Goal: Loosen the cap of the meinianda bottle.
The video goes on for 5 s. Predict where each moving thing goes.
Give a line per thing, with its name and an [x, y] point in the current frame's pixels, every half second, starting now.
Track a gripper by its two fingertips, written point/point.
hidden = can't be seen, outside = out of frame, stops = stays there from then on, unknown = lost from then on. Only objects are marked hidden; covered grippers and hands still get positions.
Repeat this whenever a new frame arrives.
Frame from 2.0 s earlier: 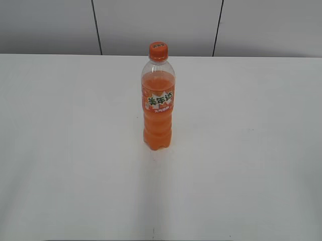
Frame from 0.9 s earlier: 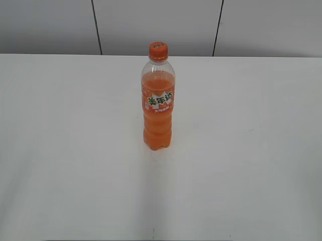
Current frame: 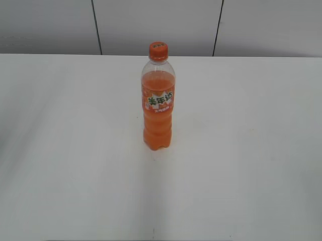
robot's left gripper: outside outside outside [11, 35]/[40, 41] [35, 58]/[56, 67] [71, 85]/[82, 104] [97, 110]/[106, 129] [125, 108]/[134, 127] [136, 113]/[144, 132] [143, 109]/[151, 128] [162, 110]/[169, 130]

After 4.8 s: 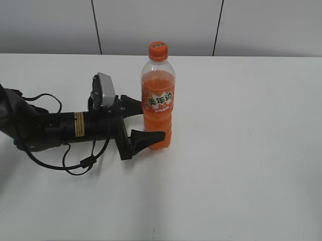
orange Meinianda soda bottle: [158, 99] [158, 99] [158, 99] [158, 99] [158, 99] [156, 101] [156, 105] [166, 111] [172, 114] stops
orange bottle cap: [158, 51] [158, 51] [158, 51] [158, 51] [158, 51] [157, 54] [157, 57] [168, 62] [175, 65] stops
robot's left gripper: [154, 113]/[161, 133] [172, 106]/[180, 127] [165, 110]/[172, 129] [165, 110]/[172, 129] [166, 111]/[171, 125] [166, 112]/[171, 125] [165, 119]/[168, 133] [180, 130]/[182, 145] stops

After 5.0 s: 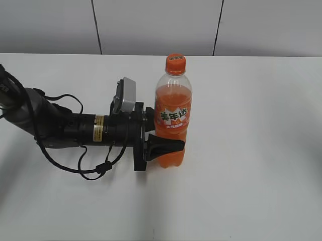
robot's right gripper: outside [252, 14]/[286, 15] [193, 37]/[227, 41] [166, 51]/[200, 57] [160, 44]/[193, 49] [158, 53]/[190, 56] [159, 58]/[191, 60] [158, 59]/[190, 60] [157, 61]/[188, 61] [158, 61]/[189, 60] [160, 63]/[191, 61]

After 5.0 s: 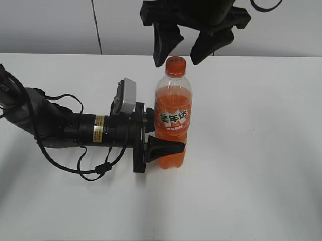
robot's right gripper: [159, 60]/[191, 59] [162, 70]/[193, 68] [160, 61]/[192, 60] [162, 65]/[194, 63] [168, 65]/[189, 63] [170, 66]/[183, 62] [176, 68]/[178, 57] [176, 60]/[176, 60] [163, 50]/[164, 48] [169, 48]/[200, 43] [166, 57]/[199, 54]

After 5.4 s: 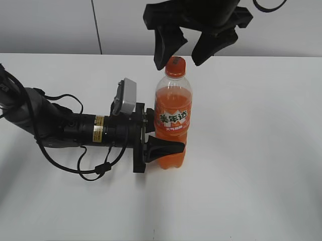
robot's right gripper: [161, 64]/[193, 61] [161, 65]/[192, 62] [160, 71]/[190, 67] [167, 71]/[184, 68] [171, 75]/[178, 64] [179, 78]/[173, 63] [180, 77]/[171, 63] [177, 81]/[168, 60] [158, 79]/[165, 54] [171, 49]/[205, 43] [161, 50]/[198, 51]

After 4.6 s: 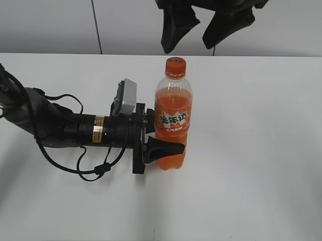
robot's right gripper: [170, 48]/[205, 44] [160, 57]/[195, 57] [160, 64]/[193, 63] [160, 64]/[193, 63] [163, 67]/[189, 65] [169, 69]/[182, 63] [176, 73]/[175, 60] [180, 73]/[171, 60] [181, 73]/[170, 60] [180, 81]/[168, 53] [163, 53]/[188, 38]

